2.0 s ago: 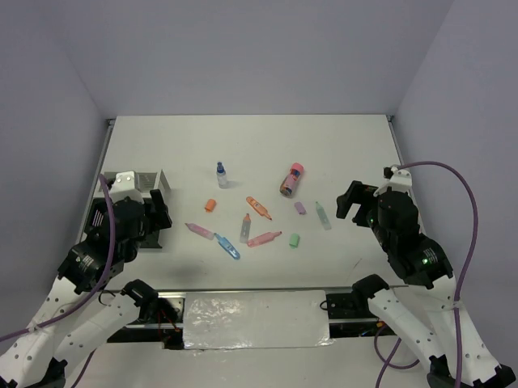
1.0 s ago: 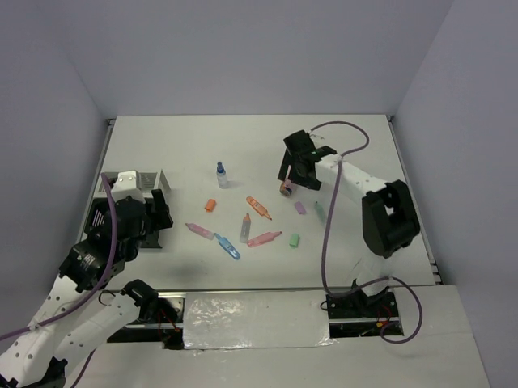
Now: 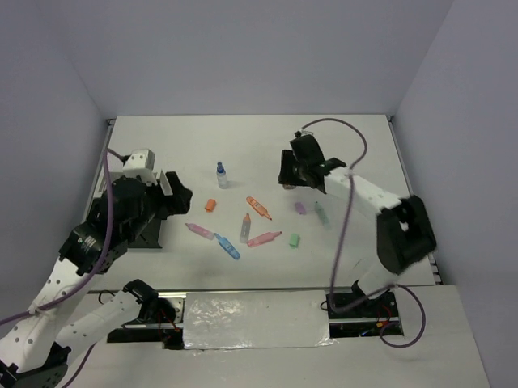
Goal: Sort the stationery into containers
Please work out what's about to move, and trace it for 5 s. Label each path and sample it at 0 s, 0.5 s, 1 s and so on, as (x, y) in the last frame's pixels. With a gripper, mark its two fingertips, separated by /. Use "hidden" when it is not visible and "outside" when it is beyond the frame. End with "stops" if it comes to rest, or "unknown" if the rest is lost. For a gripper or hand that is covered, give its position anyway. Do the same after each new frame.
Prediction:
pink-capped tube of pens: (293, 174) (259, 186) (248, 194) (224, 192) (147, 189) (107, 181) (113, 174) (115, 181) stops
robot's left gripper: (160, 193)/(190, 191) (239, 175)/(255, 179) (247, 179)/(254, 182) (225, 178)/(236, 180) (94, 159)/(109, 149) (80, 168)/(92, 157) (86, 164)/(98, 153) (86, 167)/(107, 147) (182, 141)/(210, 137) (213, 159)/(236, 160) (214, 166)/(230, 167)
robot's right gripper: (279, 179)/(293, 180) (249, 210)/(255, 198) (247, 217)/(251, 203) (244, 214)/(254, 191) (273, 212)/(293, 196) (274, 227)/(292, 211) (272, 230)/(288, 214) (271, 231)/(287, 215) (272, 232)/(288, 216) stops

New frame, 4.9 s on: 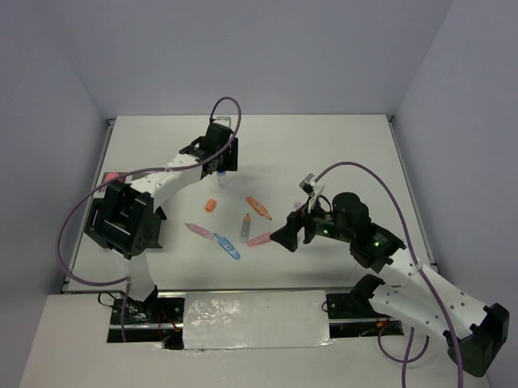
clear spray bottle with blue top: (222, 175) (194, 176) (167, 177) (140, 178) (147, 185) hidden (148, 186) stops
green highlighter: hidden hidden hidden hidden hidden hidden hidden (323, 216) (324, 221) (344, 215) (352, 212)
robot's left gripper: (212, 162)/(232, 164) (214, 168)/(222, 168) (132, 143)/(140, 139) (125, 167)/(133, 163) (121, 173)/(149, 159) (170, 173)/(199, 169) (203, 202)/(229, 205) (197, 203)/(224, 207) (198, 205)/(226, 208) (266, 220)/(292, 228) (287, 228)/(307, 236)
robot's right gripper: (270, 235)/(286, 219) (270, 235)/(286, 219) (270, 235)/(286, 219) (269, 235)/(285, 220) (269, 234)/(285, 220) (282, 220)/(307, 219) (304, 213)/(327, 218) (316, 217)/(332, 219) (322, 220)/(325, 221) (343, 207)/(349, 209) (350, 213)/(356, 215)

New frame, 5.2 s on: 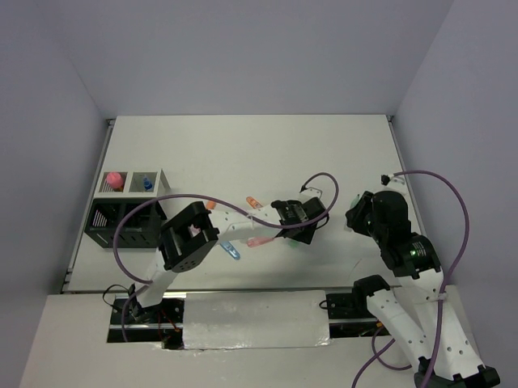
green highlighter: (352, 213) (350, 213) (316, 217) (292, 226) (278, 236) (274, 230) (272, 225) (269, 217) (268, 213) stops
green highlighter cap: (294, 240) (294, 240) (277, 200) (270, 188) (270, 198) (270, 200) (270, 202) (266, 199) (266, 194) stops
robot's left gripper: (289, 230)/(305, 236) (291, 234)/(297, 237) (290, 188)/(297, 190) (273, 185)/(276, 190) (272, 185)/(273, 190) (271, 186)/(272, 192) (271, 186)/(272, 191) (267, 185)/(268, 191) (271, 186)/(275, 201) (277, 197)/(278, 203) (278, 200)/(279, 209)
robot's right gripper: (349, 214)/(355, 216) (348, 214)/(354, 216) (315, 212)/(320, 211) (282, 242)/(281, 237) (276, 240)/(275, 235) (271, 234)/(270, 229) (270, 229)/(269, 224) (267, 218)/(267, 213) (267, 216)/(267, 210) (266, 216)/(266, 210) (267, 226)/(266, 209)

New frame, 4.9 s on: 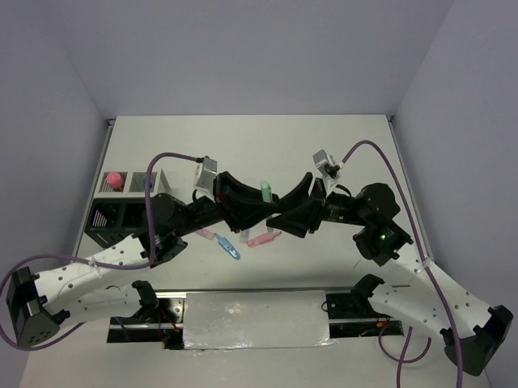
green highlighter: (269, 210) (270, 211) (270, 208) (269, 208) (268, 210) (267, 210) (260, 204) (255, 198) (257, 198) (259, 202) (224, 188)
green highlighter cap: (266, 192) (268, 193) (269, 189) (267, 190) (264, 194) (263, 195) (254, 189) (247, 183) (252, 182) (255, 186) (220, 171)
robot's left gripper: (278, 198)/(279, 206) (280, 201)/(282, 209) (279, 194)/(282, 202) (264, 169)/(277, 193) (271, 176)/(277, 187) (273, 184)/(275, 192) (265, 180)/(267, 188) (257, 171)/(259, 178) (262, 170)/(267, 177) (270, 191)/(275, 198) (233, 176)/(242, 179)
robot's right gripper: (267, 220)/(266, 208) (263, 229)/(261, 213) (258, 223)/(258, 216) (258, 226)/(258, 219) (257, 229)/(257, 222) (258, 230)/(258, 222) (253, 225)/(252, 218) (248, 217)/(248, 210) (249, 218)/(248, 211) (252, 219)/(252, 212) (254, 218)/(260, 195)

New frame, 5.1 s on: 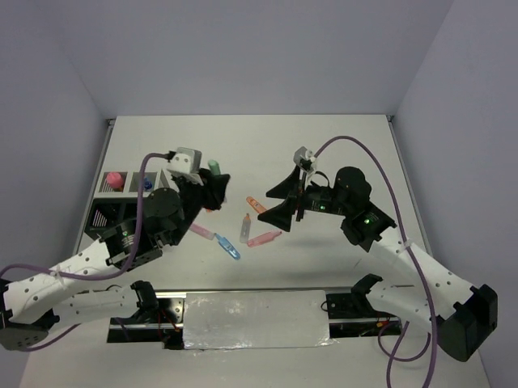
green highlighter: (219, 185) hidden hidden hidden (141, 221) hidden hidden hidden hidden hidden (141, 221)
orange highlighter with grey barrel: (245, 228) (245, 228) (245, 228) (245, 228) (245, 228) (245, 228) (245, 228) (245, 228) (245, 227) (250, 225) (268, 222)
robot's left gripper: (219, 172)/(228, 174) (123, 181)/(130, 175) (116, 204)/(122, 197) (110, 216)/(129, 192) (129, 181)/(157, 165) (150, 203)/(180, 202) (148, 203)/(178, 202) (148, 203)/(178, 201) (148, 203)/(178, 201) (167, 187)/(195, 184) (194, 195)/(219, 195)
robot's right gripper: (258, 215)/(265, 195) (270, 225)/(279, 206) (272, 232)/(279, 211) (271, 232)/(277, 212) (257, 212)/(276, 203) (260, 220)/(284, 216) (233, 216)/(254, 214) (240, 225)/(254, 225) (242, 230)/(248, 230) (241, 206)/(248, 205) (266, 223)/(272, 220)

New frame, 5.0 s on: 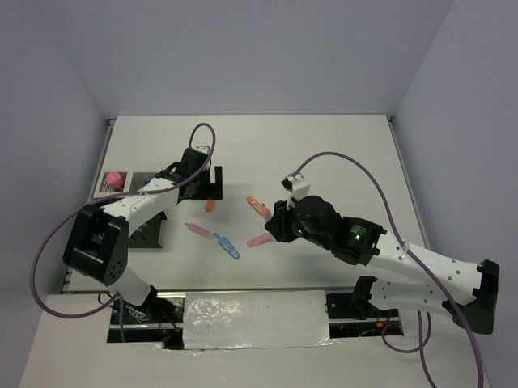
orange highlighter with grey barrel: (270, 222) (269, 229) (269, 230) (267, 231) (256, 228) (250, 231) (243, 232) (242, 229) (241, 225) (241, 221) (242, 216)
orange highlighter cap: (210, 205) (210, 205) (206, 205) (215, 202) (242, 185) (237, 190) (237, 195) (236, 196) (234, 195) (234, 193) (235, 191)
robot's left gripper: (195, 195)/(220, 195) (199, 204)/(220, 204) (202, 202)/(211, 203) (209, 203)/(217, 203) (241, 171)/(245, 174) (238, 182)/(237, 188) (239, 186)/(237, 193) (237, 188)/(235, 195) (238, 188)/(236, 195) (232, 185)/(230, 192) (233, 184)/(233, 191)
robot's right gripper: (266, 225)/(273, 222) (266, 232)/(272, 229) (266, 232)/(271, 229) (264, 233)/(270, 230) (254, 232)/(258, 228) (247, 234)/(248, 229) (241, 235)/(241, 230) (240, 231)/(240, 225) (239, 228)/(240, 222) (238, 223)/(239, 217) (239, 217)/(240, 211)

